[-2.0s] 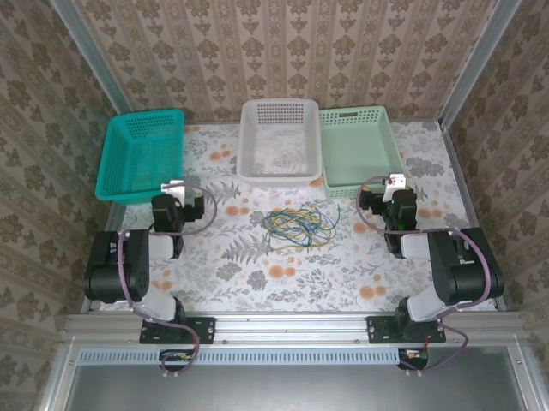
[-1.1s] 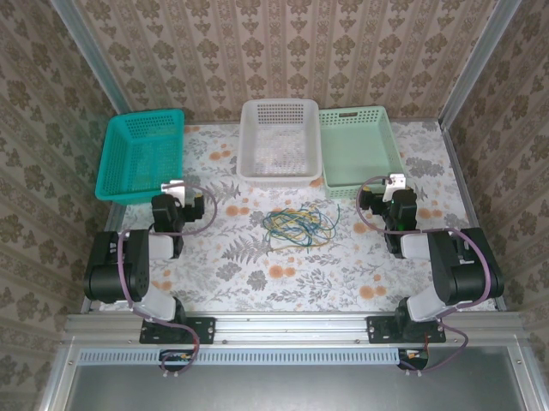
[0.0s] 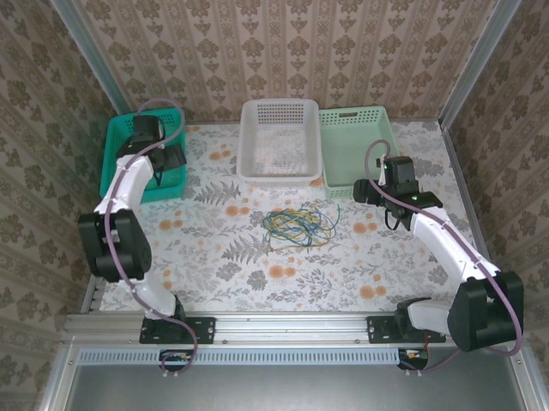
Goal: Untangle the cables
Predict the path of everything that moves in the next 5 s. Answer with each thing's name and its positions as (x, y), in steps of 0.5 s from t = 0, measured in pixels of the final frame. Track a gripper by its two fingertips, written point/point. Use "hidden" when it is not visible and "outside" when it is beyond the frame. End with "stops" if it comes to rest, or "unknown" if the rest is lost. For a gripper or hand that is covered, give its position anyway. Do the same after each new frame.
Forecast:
teal plastic basket: (144, 155) (148, 154) (178, 152) (184, 152) (189, 151) (195, 151) stops
green cable: (307, 223) (307, 223) (307, 223) (308, 219) (309, 216) (311, 212) (315, 208) (319, 204) (320, 203) (320, 201) (312, 200)
yellow cable: (297, 228) (297, 228) (297, 228) (300, 228) (303, 228) (305, 228) (312, 233) (317, 236) stops
teal-blue cable: (290, 227) (290, 227) (290, 227) (291, 228) (292, 230) (293, 231) (297, 236) (301, 240) stops
robot's left gripper: (153, 165)/(177, 158) (186, 168)/(197, 167) (216, 170)/(223, 169) (224, 175)/(241, 174) (210, 170)/(235, 169) (246, 174)/(270, 182) (293, 185)/(308, 200) (299, 190)/(311, 207) (295, 190)/(305, 208) (298, 205)/(303, 213) (299, 203)/(299, 203)
robot's right gripper: (360, 188)/(386, 190) (345, 219)/(369, 222) (333, 223)/(355, 227) (335, 225)/(348, 228) (337, 221)/(338, 221) (342, 196)/(343, 196) (339, 188)/(339, 188) (339, 187)/(339, 187) (338, 187)/(338, 187) (342, 186)/(342, 186) (345, 195)/(353, 196)

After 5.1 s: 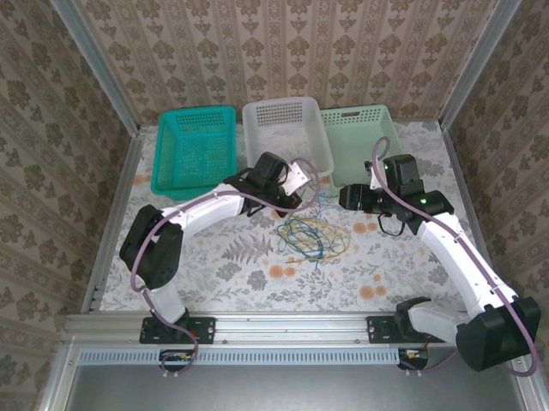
green cable: (311, 199) (307, 193) (306, 180) (302, 172) (296, 164) (293, 157) (292, 162) (287, 158) (283, 150) (289, 159) (288, 166)
blue cable: (315, 216) (312, 214) (308, 210) (304, 206) (300, 198) (296, 192) (297, 199) (296, 201) (297, 204) stops
yellow cable: (317, 236) (317, 235) (313, 233) (309, 230) (301, 223) (293, 215) (291, 216) (290, 214) (290, 209) (292, 214) (293, 216)
teal-blue cable: (301, 240) (301, 240) (301, 240) (300, 239) (294, 230) (286, 219) stops
robot's left gripper: (298, 201)/(299, 201) (296, 195)/(296, 195) (297, 190)/(297, 191) (296, 188)/(296, 188) (284, 165)/(284, 165) (287, 172)/(287, 172) (290, 178)/(290, 178) (277, 171)/(278, 171) (275, 160)/(275, 160) (282, 171)/(282, 171) (280, 167)/(280, 167)
robot's right gripper: (341, 197)/(359, 199) (332, 212)/(355, 211) (294, 232)/(311, 225) (294, 227)/(297, 225) (303, 237)/(303, 237) (301, 235)/(312, 231) (280, 220)/(294, 213) (293, 228)/(293, 228) (298, 237)/(309, 231) (283, 198)/(296, 194) (292, 200)/(297, 210)

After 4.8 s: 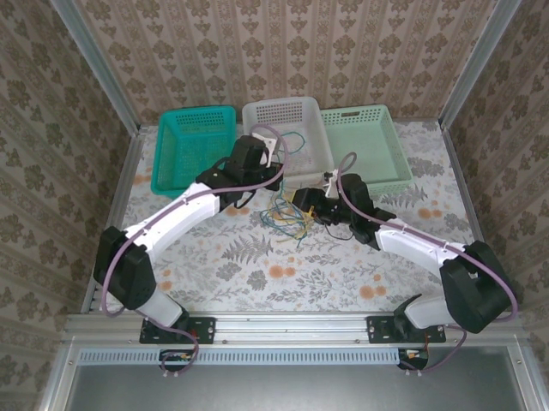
green cable: (287, 161) (290, 173) (290, 178) (287, 171) (289, 185) (293, 208) (292, 207) (291, 206) (289, 199) (284, 172) (290, 158)
blue cable: (299, 205) (299, 205) (299, 205) (298, 208) (299, 213) (301, 216) (304, 216) (306, 216) stops
robot's left gripper: (280, 170)/(280, 170) (285, 171)/(285, 171) (287, 172)/(287, 172) (285, 170)/(285, 170) (287, 175)/(287, 175) (283, 169)/(283, 169) (282, 172)/(282, 172) (267, 184)/(272, 185) (260, 198)/(267, 199) (258, 197)/(269, 199) (260, 196)/(274, 198)
robot's right gripper: (290, 199)/(299, 206) (289, 198)/(291, 212) (279, 196)/(277, 209) (273, 199)/(273, 199) (276, 218)/(277, 218) (285, 232)/(304, 223) (320, 221)/(343, 217) (294, 193)/(316, 194) (286, 188)/(297, 191) (288, 169)/(288, 169) (295, 154)/(296, 154)

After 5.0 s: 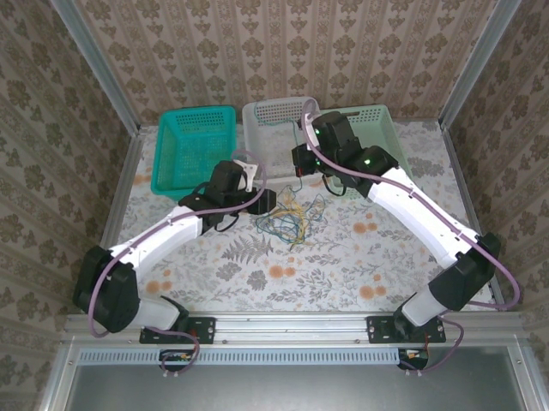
green cable: (290, 158) (288, 164) (294, 150) (299, 137) (300, 132) (296, 139) (293, 143) stops
robot's left gripper: (260, 196)/(274, 198) (270, 189)/(285, 192) (285, 195)/(298, 199) (275, 197)/(289, 201) (247, 195)/(264, 198) (243, 195)/(259, 197) (245, 202)/(262, 203) (247, 206)/(263, 207) stops
robot's right gripper: (295, 154)/(296, 154) (297, 173)/(297, 173) (310, 189)/(311, 189) (310, 156)/(310, 156) (302, 128)/(302, 128) (295, 152)/(299, 152) (293, 158)/(317, 154) (295, 216)/(316, 204) (299, 219)/(315, 216) (297, 212)/(305, 212) (303, 209)/(303, 209)

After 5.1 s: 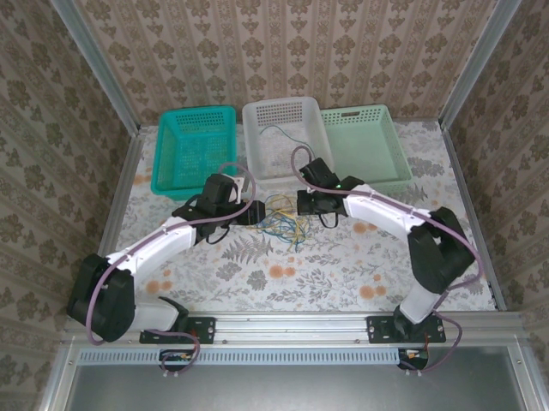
blue cable: (309, 211) (311, 195) (312, 180) (327, 160) (350, 128) (348, 131) (347, 129) (376, 104) (363, 115) (354, 133) (354, 150)
robot's left gripper: (246, 210)/(262, 210) (250, 209)/(266, 210) (260, 201)/(276, 203) (259, 193)/(276, 198) (268, 190)/(284, 195) (267, 189)/(283, 194) (264, 191)/(281, 196) (264, 192)/(280, 197) (262, 195)/(279, 201) stops
robot's right gripper: (304, 205)/(304, 205) (309, 188)/(309, 188) (321, 170)/(321, 170) (346, 145)/(346, 145) (373, 107)/(374, 107) (371, 101)/(372, 101) (383, 99)/(384, 99) (419, 62)/(420, 62) (389, 93)/(389, 93) (374, 123)/(374, 123) (362, 152)/(390, 155)

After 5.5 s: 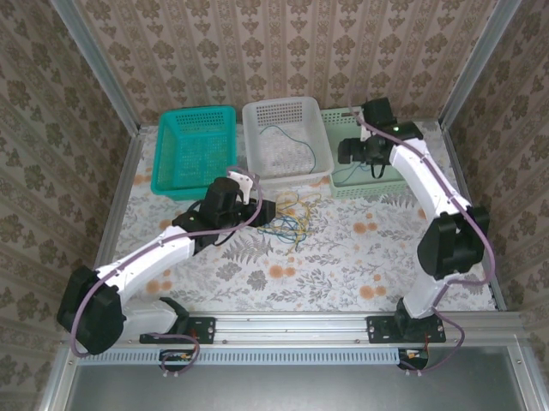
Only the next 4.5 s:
yellow cable: (293, 214) (293, 214) (293, 214) (293, 212) (293, 209) (293, 205) (292, 202) (292, 201) (291, 199) (288, 197)
robot's left gripper: (256, 202)/(273, 205) (262, 201)/(277, 208) (269, 209)/(281, 217) (277, 211)/(277, 211) (278, 197)/(279, 197) (279, 200)/(279, 200) (281, 198)/(281, 199) (282, 198)/(282, 198) (272, 196)/(272, 196) (267, 191)/(267, 191)
robot's right gripper: (345, 157)/(373, 157) (316, 199)/(333, 205) (323, 189)/(338, 201) (332, 186)/(347, 198) (334, 182)/(348, 194) (320, 197)/(334, 205) (316, 205)/(331, 209) (315, 204)/(326, 209) (319, 209)/(319, 209) (322, 206)/(323, 208)

